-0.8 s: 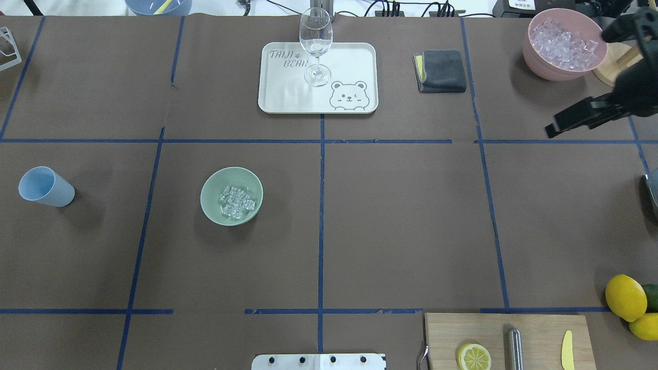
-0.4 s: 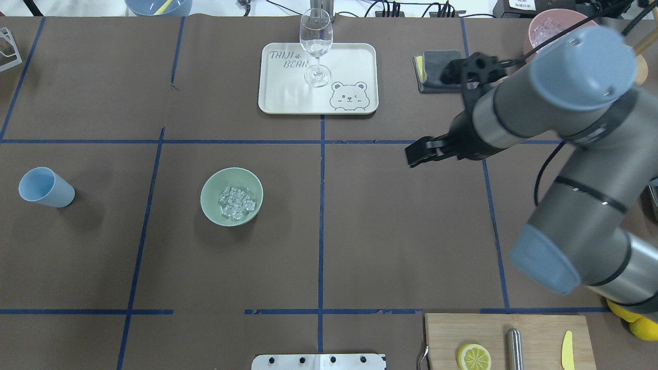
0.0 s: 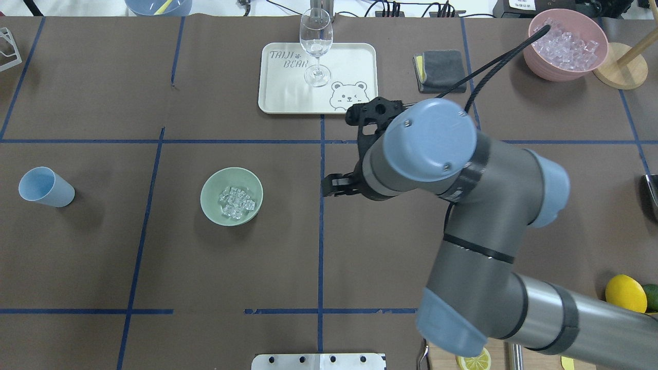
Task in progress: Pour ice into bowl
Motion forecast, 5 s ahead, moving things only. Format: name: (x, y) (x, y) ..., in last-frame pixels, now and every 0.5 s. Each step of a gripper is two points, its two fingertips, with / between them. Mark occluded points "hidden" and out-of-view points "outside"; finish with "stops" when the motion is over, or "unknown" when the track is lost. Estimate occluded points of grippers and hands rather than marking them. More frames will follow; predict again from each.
green bowl with ice: (231, 196) (231, 196) (231, 196) (231, 196) (232, 197) (233, 198) (245, 197) (320, 182) (394, 167) (470, 160) (539, 181)
robot's right gripper: (337, 191)/(383, 185) (285, 210)/(332, 207) (247, 201)/(289, 201) (244, 189)/(279, 189) (250, 192)/(279, 192) (261, 196)/(267, 196) (250, 193)/(252, 193) (274, 165)/(276, 165) (390, 145)/(392, 145) (498, 159)/(500, 158) (568, 180)/(570, 180)

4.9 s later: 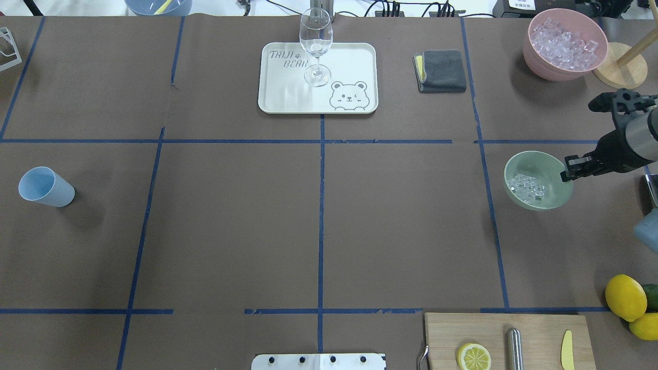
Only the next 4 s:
green bowl with ice: (538, 181) (546, 184) (554, 188) (562, 191) stops
robot's right gripper: (561, 178)/(563, 178) (583, 185)/(584, 185) (585, 181)/(594, 180) (634, 159)/outside outside outside stops

